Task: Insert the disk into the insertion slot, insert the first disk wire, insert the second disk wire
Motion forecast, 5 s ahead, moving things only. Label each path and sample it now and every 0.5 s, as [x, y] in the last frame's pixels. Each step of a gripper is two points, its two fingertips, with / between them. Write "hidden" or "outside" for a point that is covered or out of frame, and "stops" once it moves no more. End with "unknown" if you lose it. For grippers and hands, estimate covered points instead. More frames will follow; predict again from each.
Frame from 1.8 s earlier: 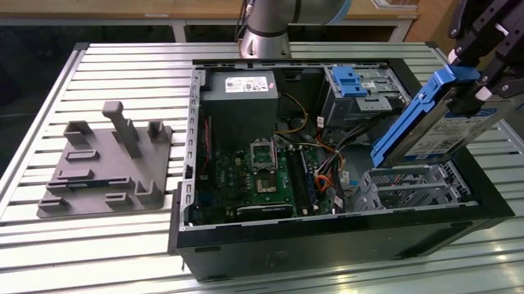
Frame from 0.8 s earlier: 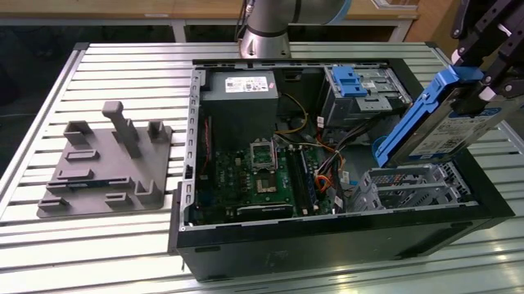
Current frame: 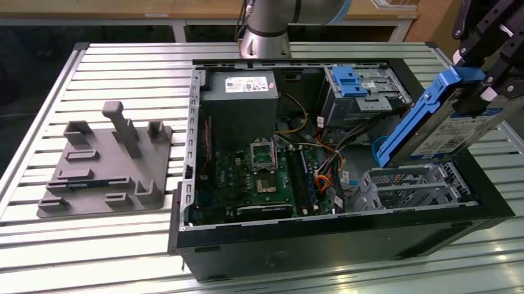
gripper: [447, 90]/[461, 109] [447, 90]/[461, 109] [449, 91]/[463, 110] [450, 92]/[464, 111] [449, 93]/[462, 112] [447, 95]/[460, 113] [446, 96]/[459, 114] [445, 96]/[458, 115] [444, 98]/[457, 116] stops

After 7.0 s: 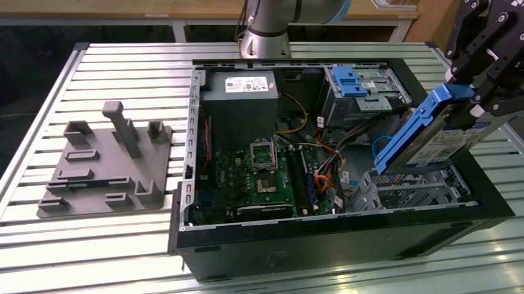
hard disk in blue caddy: [444, 133] [443, 134] [443, 135] [442, 136] [442, 137] [441, 138] [441, 139] [441, 140] stops
gripper: [440, 105]/[452, 123] [439, 106]/[451, 124] [438, 107]/[450, 125] [438, 108]/[450, 127] [437, 110]/[449, 128] [437, 111]/[449, 129] [437, 113]/[449, 131] [437, 115]/[449, 133] [436, 116]/[448, 134] stops

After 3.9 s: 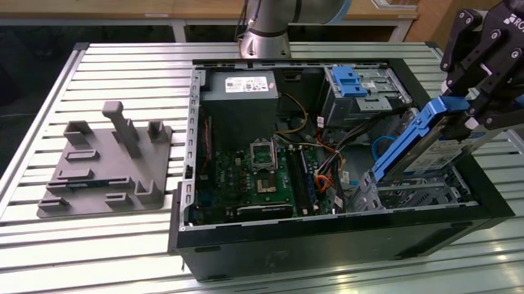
hard disk in blue caddy: [440, 141] [440, 142] [439, 144] [439, 145] [438, 146] [436, 148] [435, 149] [432, 152] [430, 155] [427, 159] [424, 163]
gripper: [436, 116]/[448, 134] [435, 117]/[447, 135] [435, 118]/[446, 137] [434, 120]/[445, 138] [432, 121]/[444, 139] [431, 123]/[442, 141] [429, 125]/[440, 144] [427, 129]/[438, 147] [424, 132]/[435, 150] [421, 136]/[431, 154] [418, 141]/[428, 159]

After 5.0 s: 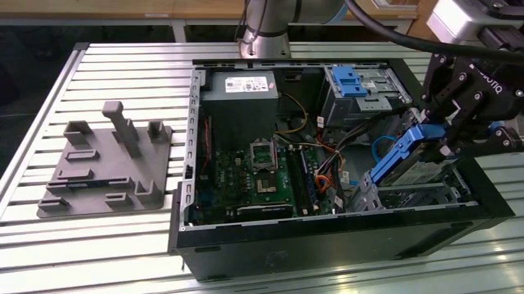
hard disk in blue caddy: [424, 163] [413, 173] [402, 184] [392, 195] stops
gripper: [418, 141]/[428, 159] [416, 143]/[426, 161] [414, 137]/[430, 166] [414, 136]/[431, 166] [414, 136]/[431, 166] [414, 136]/[431, 166] [413, 135]/[430, 165] [415, 140]/[434, 169] [410, 134]/[429, 160] [403, 122]/[420, 146] [398, 114]/[414, 136]

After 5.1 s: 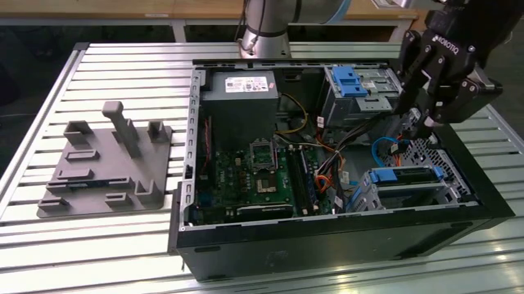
gripper: [398, 115]/[415, 136] [404, 120]/[423, 140] [415, 121]/[436, 140] [422, 120]/[442, 140] [422, 122]/[443, 140] [423, 127]/[440, 141] [421, 130]/[433, 142] [417, 130]/[428, 141] [410, 122]/[419, 132] [412, 121]/[422, 131] [413, 125]/[422, 135]

